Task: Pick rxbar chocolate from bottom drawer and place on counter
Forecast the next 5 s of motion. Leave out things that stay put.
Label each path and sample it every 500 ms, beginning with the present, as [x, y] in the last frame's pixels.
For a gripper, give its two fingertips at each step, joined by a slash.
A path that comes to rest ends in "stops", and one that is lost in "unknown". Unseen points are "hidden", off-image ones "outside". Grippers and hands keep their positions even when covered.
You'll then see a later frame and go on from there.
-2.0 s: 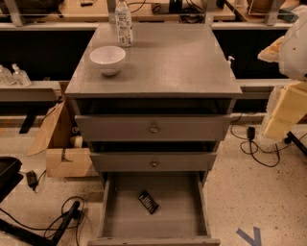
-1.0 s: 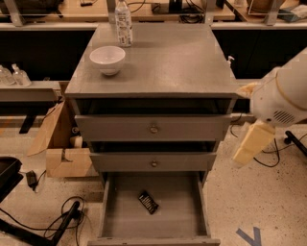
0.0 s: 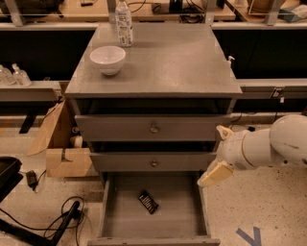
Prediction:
robot gripper with yellow fingers: [200, 184]/[218, 127] [193, 190]/[213, 137] [186, 196]/[207, 148] [179, 200]/[201, 156] [171, 201]/[194, 160] [163, 203]/[187, 165] [150, 207]/[172, 173] [145, 214]/[166, 182] [142, 221]/[160, 190] [141, 219]/[159, 189] [139, 217]/[158, 189]

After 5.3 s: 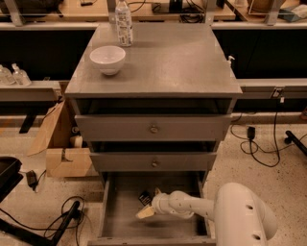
robot gripper with yellow fingers: [138, 216]/[157, 189] [134, 218]/[153, 190] [134, 217]/[152, 191] [136, 213]/[152, 191] [139, 207]/[150, 193] [140, 204]/[149, 194] stops

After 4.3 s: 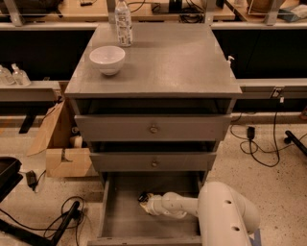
robot gripper with yellow fingers: [141, 204]/[148, 195] [141, 204]/[148, 195] [141, 204]/[148, 195] [141, 204]/[148, 195] [141, 204]/[148, 195] [139, 206]/[148, 195] [136, 214]/[150, 193] [133, 220]/[153, 192] [134, 221]/[153, 192] [135, 217]/[150, 195] [137, 212]/[147, 198]

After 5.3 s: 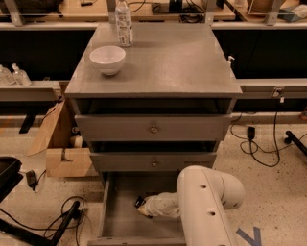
black rxbar chocolate bar: [144, 207] [147, 205] [150, 202] [156, 198] [168, 191] [180, 183] [193, 173] [195, 171] [200, 166] [215, 132] [220, 86]
robot gripper with yellow fingers: [138, 209]/[145, 199] [140, 207]/[147, 197] [143, 205]/[148, 195] [148, 201]/[154, 190] [160, 194]/[166, 182] [171, 185]/[178, 172] [183, 174]/[190, 161] [184, 172]/[192, 159] [189, 166]/[197, 153] [202, 132]/[211, 117] [205, 87]/[214, 72]

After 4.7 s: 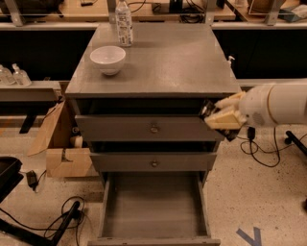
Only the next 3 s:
black rxbar chocolate bar: [220, 120] [219, 69] [209, 45] [195, 36] [185, 42] [176, 57] [168, 72]
robot gripper with yellow fingers: [206, 121]/[215, 105] [204, 70]/[214, 55] [196, 46]/[204, 32] [183, 36]/[191, 23] [177, 36]/[191, 16] [175, 40]/[196, 10] [173, 44]/[202, 4]

